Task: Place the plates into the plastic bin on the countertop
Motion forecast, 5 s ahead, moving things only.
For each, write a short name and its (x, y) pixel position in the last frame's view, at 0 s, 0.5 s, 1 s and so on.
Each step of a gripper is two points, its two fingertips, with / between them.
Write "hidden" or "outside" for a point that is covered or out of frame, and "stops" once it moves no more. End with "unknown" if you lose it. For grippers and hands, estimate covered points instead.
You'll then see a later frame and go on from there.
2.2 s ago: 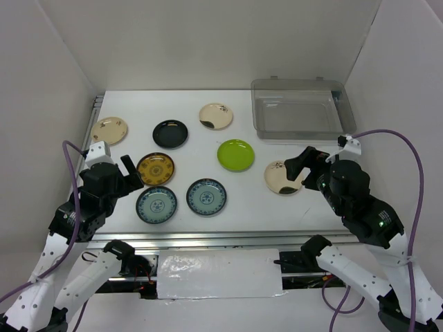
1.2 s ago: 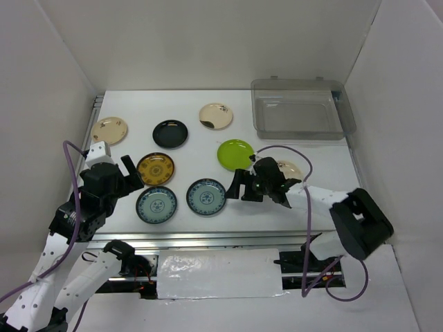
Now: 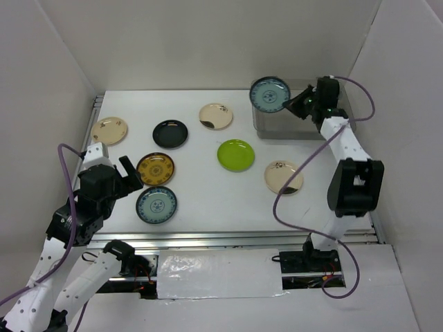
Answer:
blue patterned plate: (270, 95) (286, 108) (285, 116) stops
cream plate with dark patch: (284, 178) (284, 178) (284, 178) (284, 178) (283, 177) (283, 166) (290, 120) (292, 100) (289, 111) (287, 116) (287, 115)
robot's left gripper: (113, 181)/(139, 172) (118, 180)/(143, 173) stops
robot's right gripper: (284, 105)/(284, 105) (298, 112)/(299, 113) (292, 107)/(307, 122) (289, 177)/(301, 194) (294, 180)/(299, 188) (295, 183)/(295, 183) (310, 109)/(310, 109) (305, 110)/(305, 110) (295, 107)/(308, 121) (246, 127)/(264, 134) (245, 159)/(258, 167)

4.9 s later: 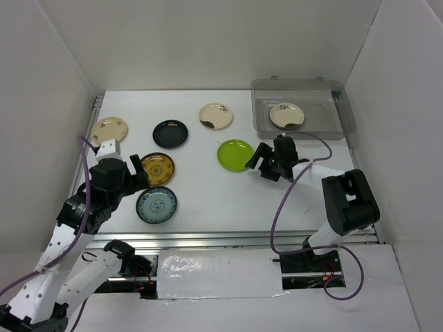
lime green plate: (236, 155) (234, 154) (246, 107) (278, 100) (288, 112) stops
blue patterned plate: (156, 205) (156, 205) (156, 205) (156, 205) (156, 205) (156, 205) (156, 205) (156, 205) (192, 175) (280, 85) (295, 101)
robot's right gripper: (247, 165)/(262, 174) (249, 157)/(251, 158) (236, 144)/(236, 144) (301, 97)/(301, 97) (299, 114)/(307, 124) (241, 125)/(260, 132) (185, 195)/(201, 195) (171, 202)/(175, 203) (202, 194)/(202, 194) (301, 96)/(301, 96) (304, 105)/(306, 108)

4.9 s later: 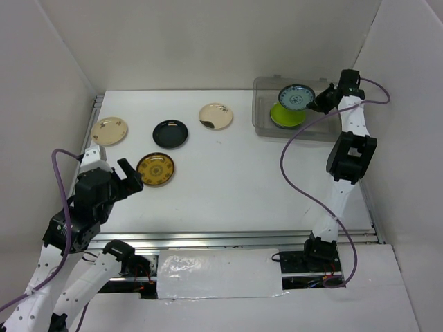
blue patterned plate: (297, 98) (290, 109) (287, 113) stops
yellow patterned plate: (155, 169) (155, 169) (155, 169) (155, 169) (150, 169) (165, 174) (181, 185) (206, 154) (264, 118) (292, 105) (288, 113)
robot's left gripper: (115, 181)/(139, 173) (121, 181)/(146, 171) (134, 192)/(145, 174) (138, 185)/(144, 171) (140, 178)/(140, 178) (145, 175)/(145, 175) (161, 187)/(161, 187) (146, 172)/(161, 161) (136, 168)/(153, 155) (135, 160)/(151, 146) (145, 154)/(157, 138)
robot's right gripper: (308, 106)/(308, 106) (298, 86)/(309, 103) (234, 154)/(244, 154) (222, 189)/(227, 184) (219, 185)/(227, 181) (197, 169)/(213, 170) (195, 174)/(199, 175) (219, 155)/(219, 155) (309, 93)/(309, 93) (302, 106)/(307, 113) (286, 89)/(301, 105)

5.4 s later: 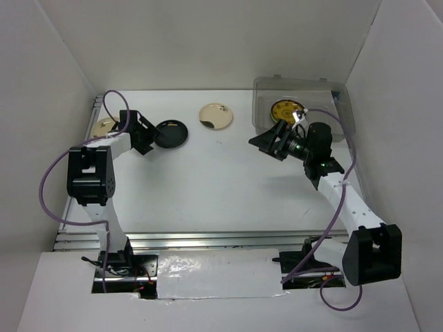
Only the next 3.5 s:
black plate: (170, 134) (173, 132) (195, 155) (211, 168) (243, 134) (291, 86) (289, 103) (288, 112)
robot's left gripper: (152, 147)/(161, 135) (159, 141)/(159, 141) (182, 151)/(182, 151) (194, 170)/(194, 170) (183, 163)/(199, 153) (167, 169)/(185, 158) (177, 150)/(196, 143) (193, 139)/(207, 129)
robot's right gripper: (249, 140)/(259, 148) (248, 150)/(257, 152) (224, 143)/(239, 148) (224, 159)/(233, 162) (236, 157)/(236, 157) (306, 93)/(306, 93) (296, 105)/(304, 118) (287, 110)/(301, 125)

